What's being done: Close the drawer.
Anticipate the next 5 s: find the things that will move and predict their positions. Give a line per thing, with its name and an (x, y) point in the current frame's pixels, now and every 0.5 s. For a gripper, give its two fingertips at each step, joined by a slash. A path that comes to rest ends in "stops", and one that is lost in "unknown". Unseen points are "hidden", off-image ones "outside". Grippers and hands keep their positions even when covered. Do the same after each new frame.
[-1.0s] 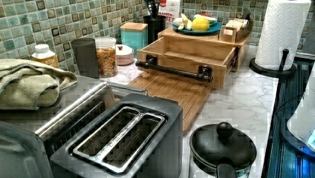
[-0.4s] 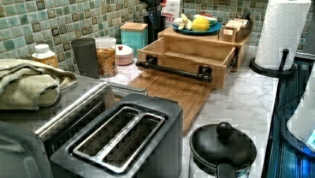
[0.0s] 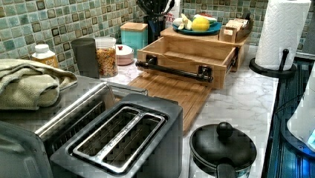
wooden drawer with black handle: (186, 61) (186, 61) (186, 61) (186, 61) (186, 61) (187, 60) (190, 57) (197, 51) (201, 47) stops
black robot gripper: (151, 42)/(155, 42) (148, 55)/(151, 55) (145, 68)/(148, 68) (153, 79)/(157, 79) (161, 83)/(165, 83) (164, 81)/(167, 81) (169, 77)/(172, 77) (179, 67)/(182, 67) (186, 60)/(189, 60) stops

